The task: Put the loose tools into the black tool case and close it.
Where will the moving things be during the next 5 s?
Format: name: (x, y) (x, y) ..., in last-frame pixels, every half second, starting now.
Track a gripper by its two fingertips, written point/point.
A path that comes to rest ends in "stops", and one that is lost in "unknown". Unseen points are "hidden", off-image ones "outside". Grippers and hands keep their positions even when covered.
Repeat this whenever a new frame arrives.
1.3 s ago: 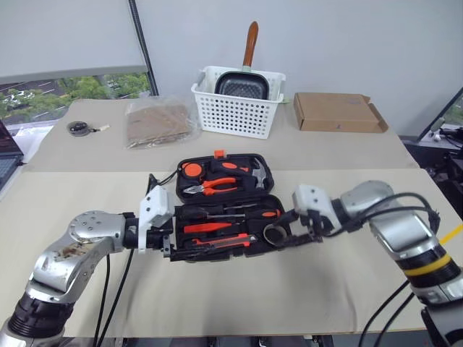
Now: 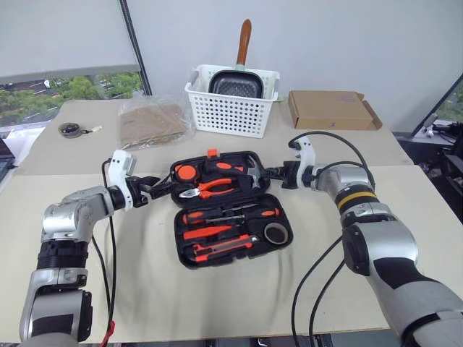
black tool case: (228, 208) (230, 210) (233, 208) (234, 195) (235, 190) (240, 199) (244, 207) (239, 196) (237, 188) stops
left gripper: (178, 185)/(174, 181) (178, 187)/(175, 184) (180, 184)/(178, 182) (185, 165)/(182, 163) (188, 161)/(186, 155) (189, 187)/(187, 172) (188, 210)/(178, 185) (220, 173)/(203, 147) (243, 172)/(226, 145) (251, 181)/(236, 156) (252, 181)/(236, 158)
right gripper: (260, 174)/(260, 171) (261, 174)/(261, 171) (264, 172)/(264, 170) (275, 170)/(276, 167) (285, 175)/(288, 169) (291, 196)/(294, 183) (302, 234)/(308, 213) (266, 236)/(277, 215) (254, 221)/(270, 203) (255, 210)/(268, 201) (255, 209)/(261, 206)

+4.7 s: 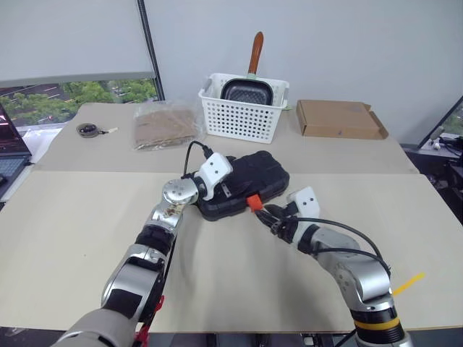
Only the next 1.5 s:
right gripper: (255, 210)/(263, 206) (255, 208)/(260, 205) (251, 205)/(255, 202) (250, 205)/(254, 202)

